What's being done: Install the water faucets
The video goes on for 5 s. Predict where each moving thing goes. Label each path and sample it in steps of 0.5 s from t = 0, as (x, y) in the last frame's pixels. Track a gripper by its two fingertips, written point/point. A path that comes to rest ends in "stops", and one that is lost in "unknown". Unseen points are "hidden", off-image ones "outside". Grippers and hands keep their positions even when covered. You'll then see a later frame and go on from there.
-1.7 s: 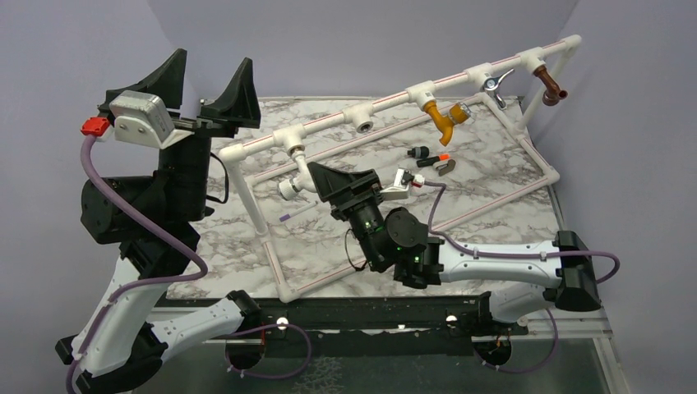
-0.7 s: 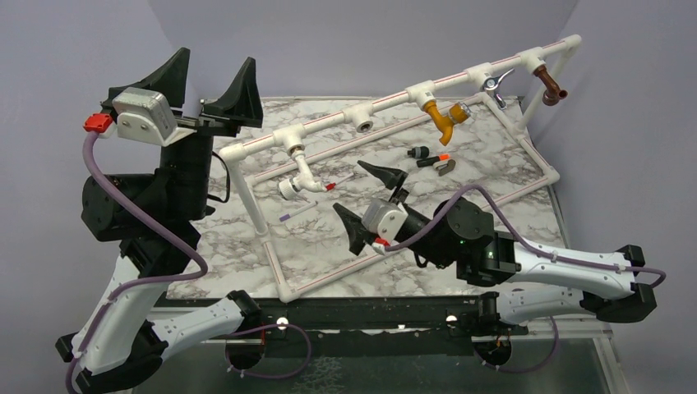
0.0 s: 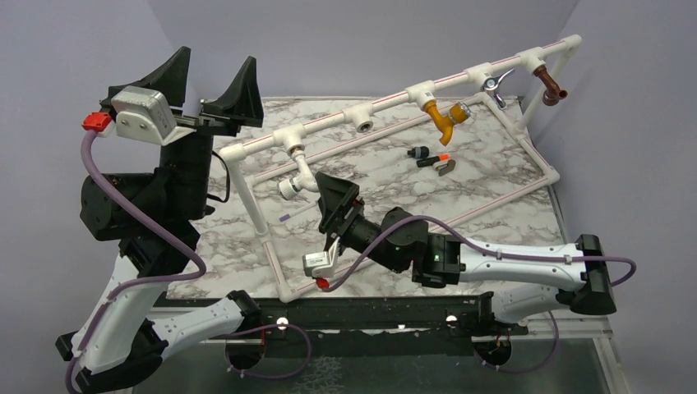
white plastic faucet: (301, 178) (299, 178) (298, 177) (297, 176) (297, 171) (304, 169) (310, 169) stops
robot's left gripper: (194, 45)/(254, 55) (192, 46)/(253, 55) (185, 47)/(246, 57) (185, 47)/(246, 57) (185, 47)/(246, 57) (186, 47)/(247, 58) (188, 49)/(248, 60) (176, 50)/(237, 61) (180, 51)/(240, 63) (183, 50)/(243, 63) (186, 50)/(246, 62)
robot's right gripper: (318, 200)/(315, 177) (301, 187)/(296, 170) (297, 181)/(294, 174) (298, 179)/(297, 174) (292, 173)/(299, 167) (300, 166)/(310, 162) (309, 162)/(315, 164) (313, 164)/(313, 169) (313, 162)/(314, 172) (317, 162)/(322, 181) (334, 170)/(355, 173)

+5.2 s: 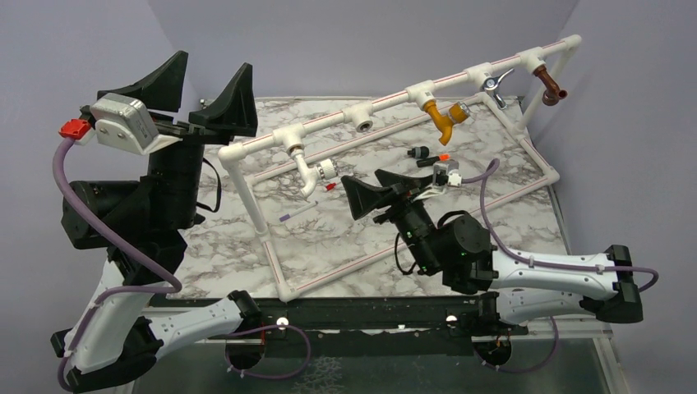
robot's left gripper: (191, 50)/(251, 62) (199, 49)/(258, 61) (204, 49)/(262, 61) (201, 50)/(260, 63) (204, 50)/(262, 64) (206, 51)/(264, 65) (203, 50)/(261, 65) (201, 51)/(259, 65) (200, 51)/(258, 66) (193, 53)/(250, 69) (194, 54)/(251, 70)
robot's right gripper: (346, 176)/(375, 170) (340, 206)/(369, 169) (331, 211)/(338, 178) (309, 197)/(307, 177) (304, 184)/(303, 167) (306, 176)/(306, 165) (302, 169)/(304, 164) (298, 166)/(304, 161) (298, 167)/(307, 163) (302, 167)/(308, 168) (306, 167)/(308, 171)

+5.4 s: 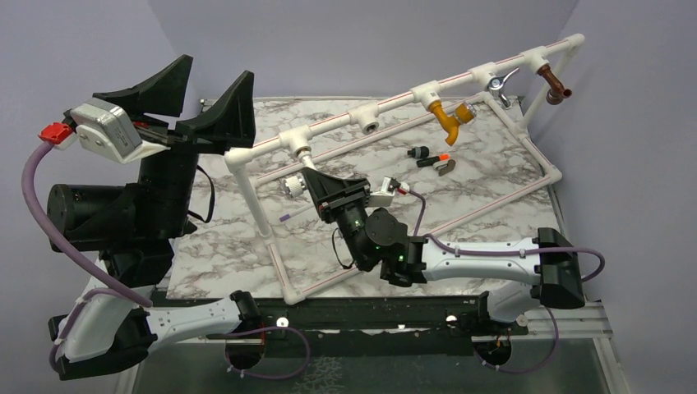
white plastic faucet: (305, 178) (306, 180) (306, 180) (306, 180) (306, 180) (306, 180) (306, 180) (306, 177) (307, 174) (310, 171) (316, 169)
robot's left gripper: (196, 54)/(252, 69) (207, 54)/(264, 70) (214, 54)/(272, 69) (214, 55)/(272, 70) (207, 55)/(265, 70) (204, 57)/(262, 72) (214, 57)/(272, 72) stops
robot's right gripper: (308, 168)/(308, 173) (328, 154)/(328, 171) (327, 166)/(348, 168) (319, 194)/(344, 163) (326, 200)/(330, 170) (315, 190)/(306, 174) (313, 186)/(305, 178) (309, 180)/(307, 178) (307, 178)/(310, 173) (310, 173)/(318, 169) (314, 171)/(319, 170)

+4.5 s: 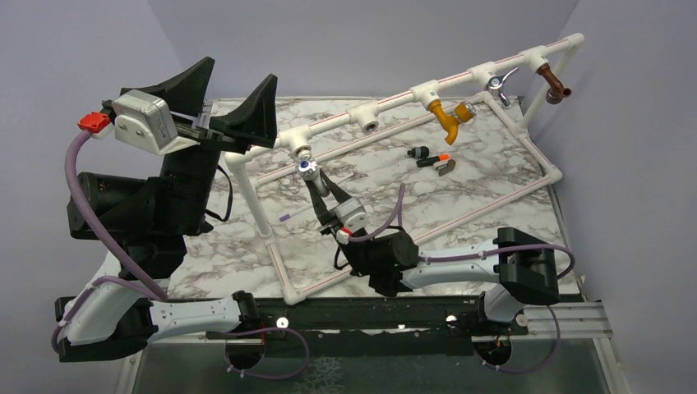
robot's left gripper: (219, 57)/(277, 74) (219, 58)/(277, 74) (217, 59)/(275, 76) (220, 60)/(277, 77) (222, 61)/(280, 78) (223, 61)/(281, 79) (230, 62)/(288, 80) (240, 65)/(300, 85) (251, 61)/(312, 81) (270, 66)/(329, 90) (269, 65)/(329, 88)
robot's right gripper: (310, 173)/(317, 169) (313, 171)/(319, 170) (317, 170)/(318, 173) (319, 172)/(319, 177) (330, 158)/(329, 174) (337, 168)/(348, 180) (335, 193)/(364, 176) (340, 206)/(364, 169) (327, 204)/(332, 176) (318, 196)/(316, 176) (311, 183)/(309, 175)

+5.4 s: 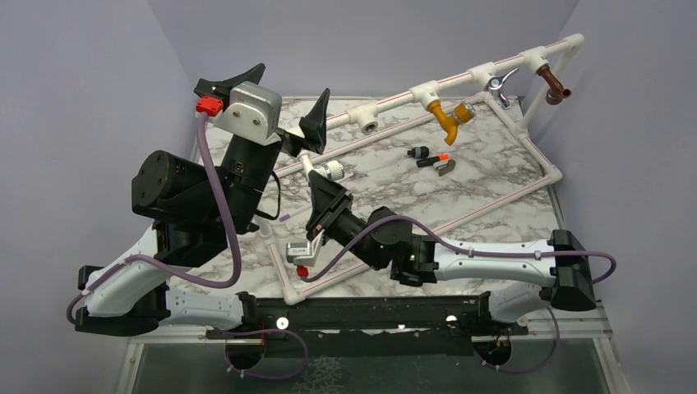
white plastic faucet: (320, 174) (317, 174) (313, 174) (310, 174) (307, 176) stops
robot's left gripper: (268, 65)/(328, 88) (276, 65)/(335, 89) (295, 69)/(351, 95) (296, 69)/(352, 96) (297, 69)/(352, 97) (293, 68)/(349, 96) (293, 69)/(349, 97) (292, 69)/(349, 98) (292, 71)/(349, 99) (290, 70)/(347, 98) (285, 71)/(343, 99)
robot's right gripper: (310, 177)/(310, 173) (311, 179)/(316, 172) (307, 179)/(317, 171) (307, 176)/(316, 172) (310, 175)/(313, 177) (307, 168)/(308, 171) (313, 159)/(314, 173) (334, 170)/(349, 173) (340, 193)/(364, 160) (334, 206)/(341, 172) (311, 188)/(311, 167)

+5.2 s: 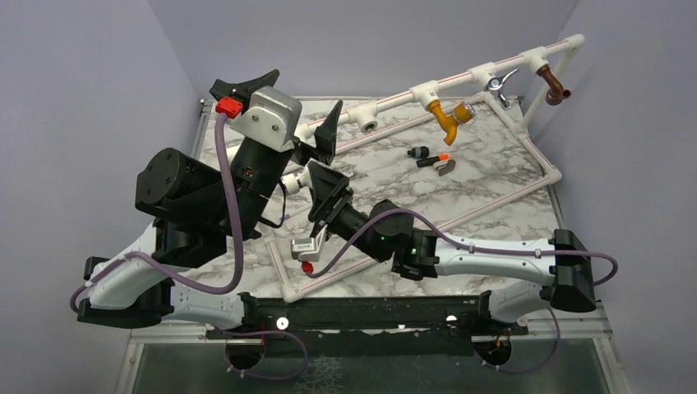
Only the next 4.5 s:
white plastic faucet: (304, 176) (303, 175) (305, 173) (317, 174) (322, 176) stops
robot's left gripper: (283, 72)/(341, 100) (278, 73)/(337, 102) (273, 74)/(333, 102) (273, 75)/(333, 103) (274, 76)/(334, 105) (274, 78)/(334, 107) (271, 80)/(332, 108) (265, 86)/(326, 115) (263, 93)/(324, 123) (282, 100)/(343, 131)
robot's right gripper: (308, 183)/(307, 166) (300, 177)/(300, 174) (302, 174)/(309, 168) (314, 172)/(321, 170) (318, 170)/(320, 174) (323, 172)/(329, 182) (330, 173)/(351, 177) (332, 183)/(362, 161) (329, 214)/(341, 177) (319, 208)/(321, 176)

